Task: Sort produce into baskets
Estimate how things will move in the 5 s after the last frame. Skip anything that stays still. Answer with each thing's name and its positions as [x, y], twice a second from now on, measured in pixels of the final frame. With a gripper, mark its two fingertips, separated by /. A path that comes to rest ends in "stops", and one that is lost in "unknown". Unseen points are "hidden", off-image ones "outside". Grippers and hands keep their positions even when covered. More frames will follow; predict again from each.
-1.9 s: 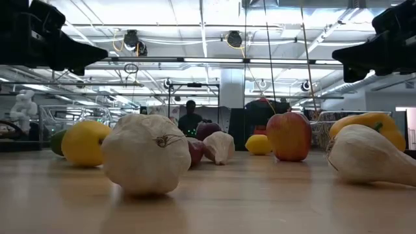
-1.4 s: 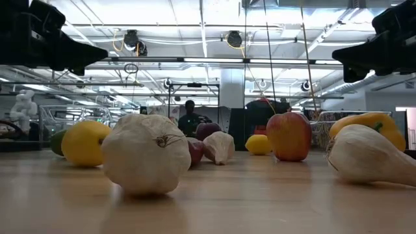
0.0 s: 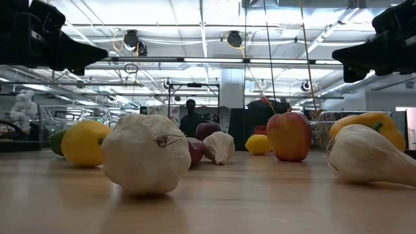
robot's left gripper: [107, 56]/[106, 56] [107, 57]/[106, 56] [107, 56]/[106, 56] [107, 56]/[106, 56] [107, 57]/[106, 56] [107, 56]/[106, 56] [107, 57]/[106, 56] [107, 56]/[106, 56] [106, 12]/[106, 11] outside outside

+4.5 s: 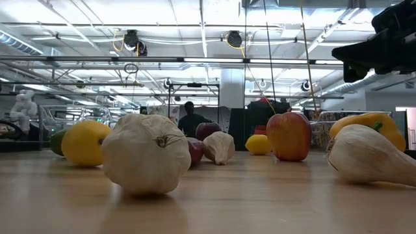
robot's left gripper: outside outside [167, 27]/[167, 26] [173, 18]/[173, 18] [170, 25]/[171, 24] [168, 54]/[170, 52] [157, 87]/[162, 86] [154, 99]/[162, 97] [146, 100]/[158, 99] [143, 107]/[158, 108] [142, 117]/[156, 120]
robot's right gripper: [332, 53]/[332, 53] [333, 56]/[333, 56] [327, 43]/[327, 43] outside [284, 19]/[284, 19] [280, 26]/[280, 26] [280, 29]/[280, 29] stops

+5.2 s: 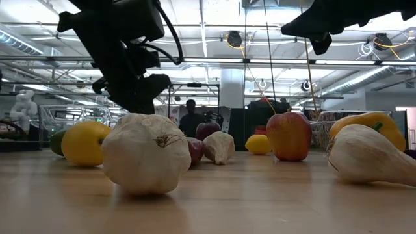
red bell pepper: hidden hidden hidden [137, 68] [129, 90] [120, 111] [115, 125] [115, 129] [115, 132] stops
robot's left gripper: [144, 118]/[153, 120] [147, 115]/[148, 116] [153, 69]/[154, 69] [140, 46]/[141, 46] [127, 74]/[128, 75] [125, 97]/[126, 97] [124, 121]/[125, 121] [120, 119]/[127, 121] [118, 88]/[126, 89] [135, 72]/[141, 68] [141, 65]/[145, 61]
robot's right gripper: [281, 31]/[281, 31] [281, 31]/[281, 31] [281, 31]/[281, 31] [279, 32]/[279, 32] [279, 32]/[279, 32] [280, 42]/[280, 42] [278, 51]/[278, 51] [277, 51]/[277, 51] [273, 45]/[273, 45] [266, 46]/[266, 46] [279, 77]/[279, 80]

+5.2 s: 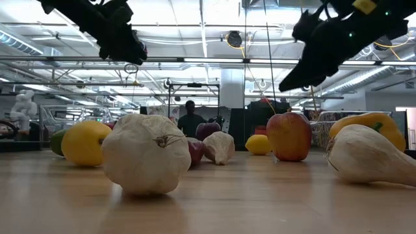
red-yellow apple: [289, 136] [289, 136] [289, 136] [285, 136] [278, 117] [271, 97] [278, 87] [308, 91] [315, 113] [326, 125] [328, 129]
robot's right gripper: [279, 88]/[279, 91] [282, 106]/[282, 107] [286, 111]/[286, 113] [286, 112]/[286, 112] [277, 98]/[277, 98] [258, 57]/[258, 57] [283, 64]/[283, 64] [307, 75]/[307, 75] [314, 98]/[314, 98] [325, 106]/[325, 106] [327, 112]/[328, 111]

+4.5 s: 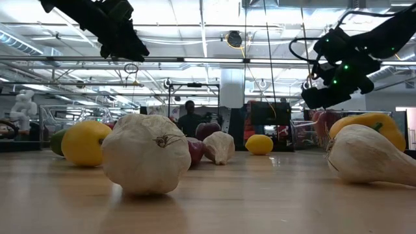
red-yellow apple: [326, 125] [328, 129] [330, 132] [332, 135] stops
yellow lemon: [259, 144] [259, 144] [259, 144] [259, 144] [259, 144] [259, 144] [259, 144] [259, 144] [260, 144] [277, 118] [297, 85]
robot's left gripper: [144, 61]/[149, 55] [144, 61]/[149, 55] [144, 61]/[149, 55] [146, 63]/[151, 58] [170, 73]/[175, 69] [148, 60]/[148, 50] [77, 79]/[71, 71] [66, 69]/[58, 59] [70, 64]/[61, 55] [61, 90]/[55, 85] [52, 107]/[47, 102]
robot's right gripper: [325, 106]/[325, 106] [327, 112]/[328, 111] [326, 112]/[330, 111] [294, 68]/[300, 69] [287, 47]/[287, 54] [288, 50]/[287, 57] [261, 70]/[262, 75] [255, 121]/[253, 119] [261, 153]/[258, 149] [272, 134]/[271, 134] [294, 85]/[300, 80]

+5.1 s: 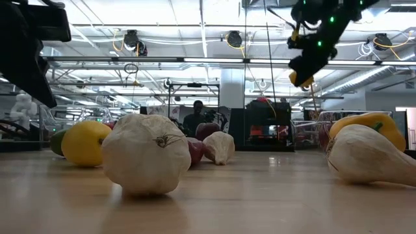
yellow lemon: [301, 79] [304, 123] [308, 143] stops
green lime: [65, 143] [65, 143] [65, 143] [65, 143] [66, 143] [81, 116] [116, 50] hidden hidden hidden hidden
robot's left gripper: [54, 106]/[49, 102] [58, 104]/[53, 100] [52, 120]/[46, 121] [65, 118]/[59, 124] [66, 138]/[57, 152] [75, 139]/[68, 148] [115, 67]/[110, 71] outside outside outside outside
robot's right gripper: [296, 87]/[304, 81] [304, 110]/[314, 104] [292, 87]/[306, 89] [294, 14]/[293, 37] outside/[280, 4] outside/[253, 20] [223, 3]/[218, 15] outside outside outside outside

